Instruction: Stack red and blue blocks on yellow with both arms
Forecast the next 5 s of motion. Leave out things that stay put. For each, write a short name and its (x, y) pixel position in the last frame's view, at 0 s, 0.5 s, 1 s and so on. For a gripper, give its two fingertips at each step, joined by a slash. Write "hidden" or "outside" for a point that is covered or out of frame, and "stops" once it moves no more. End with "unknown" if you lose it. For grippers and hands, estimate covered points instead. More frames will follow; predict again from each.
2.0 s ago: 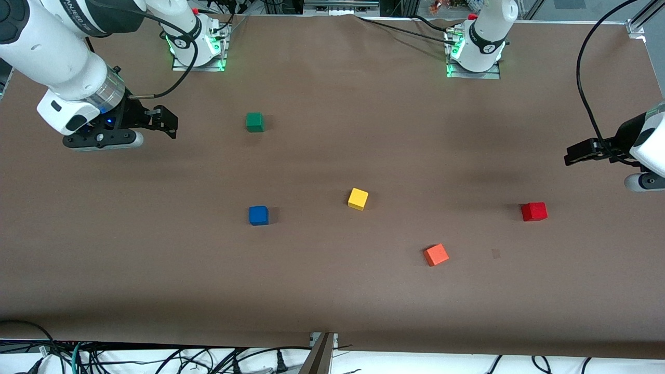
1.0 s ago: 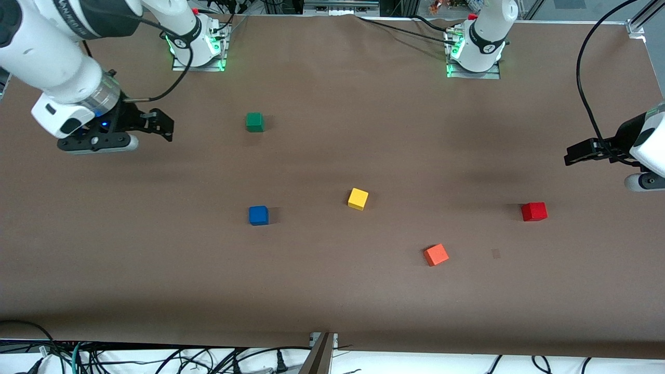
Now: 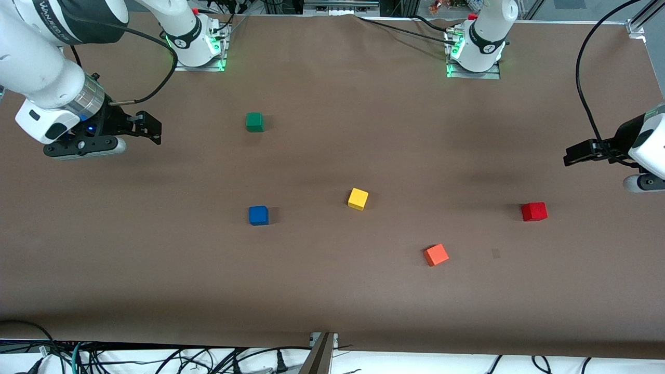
red block: (534, 212) (534, 212) (534, 212) (534, 212) (534, 212) (534, 212) (533, 213) (525, 220) (434, 206) (371, 186) (354, 180)
robot's left gripper: (566, 161)/(607, 159) (565, 165)/(606, 163) (570, 175)/(609, 172) (574, 202)/(610, 200) (540, 222)/(569, 222) (527, 215)/(555, 215) (528, 208)/(548, 208) (520, 214)/(538, 216) (418, 196)/(438, 197) (352, 178)/(370, 179) (341, 171)/(358, 175)

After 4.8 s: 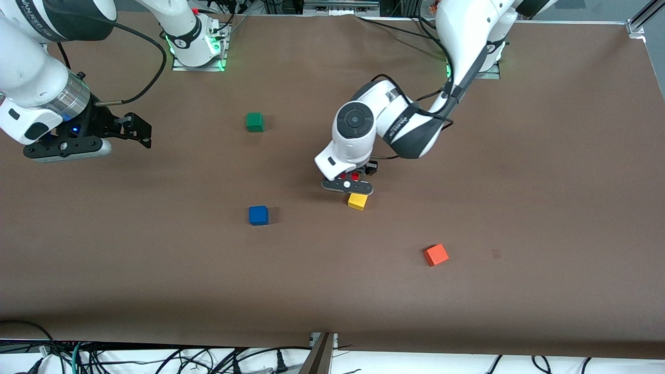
red block: (352, 177) (356, 185) (359, 191) (359, 193) hidden (359, 193) stops
blue block: (259, 215) (259, 215) (259, 215) (259, 215) (259, 215) (259, 215) (259, 215) (259, 215) (260, 216) (262, 216) (293, 203)
robot's left gripper: (341, 172)/(358, 174) (346, 177)/(362, 182) (353, 184)/(368, 189) (352, 186)/(368, 191) (352, 188)/(370, 195) (386, 225)/(421, 230) (516, 231)/(557, 227) (560, 209)/(601, 203) (558, 182)/(600, 177) (551, 161)/(592, 156) (559, 162)/(600, 157)
robot's right gripper: (108, 150)/(148, 145) (108, 150)/(148, 145) (108, 150)/(148, 145) (108, 150)/(148, 145) (109, 149)/(149, 144) (136, 156)/(173, 149) (205, 186)/(236, 184) (231, 210)/(258, 210) (245, 216)/(271, 217) (252, 217)/(268, 218) (277, 193)/(294, 195)

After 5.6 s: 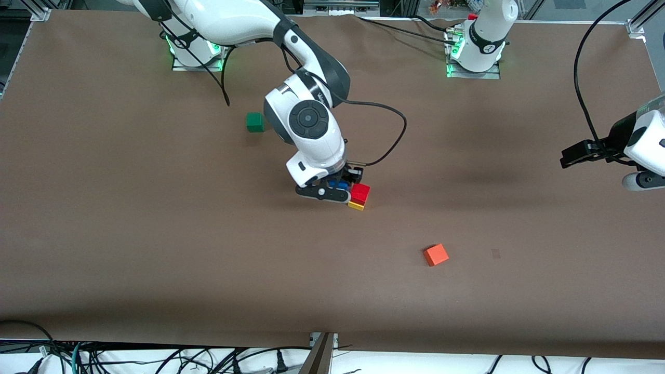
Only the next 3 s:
blue block: (340, 184) (354, 182) hidden hidden hidden (359, 185) (359, 185)
robot's right gripper: (330, 179)/(348, 182) (347, 182)/(365, 184) (350, 185)/(367, 185) (349, 186)/(366, 186) (345, 186)/(371, 187) (324, 180)/(356, 184) (244, 156)/(281, 158)

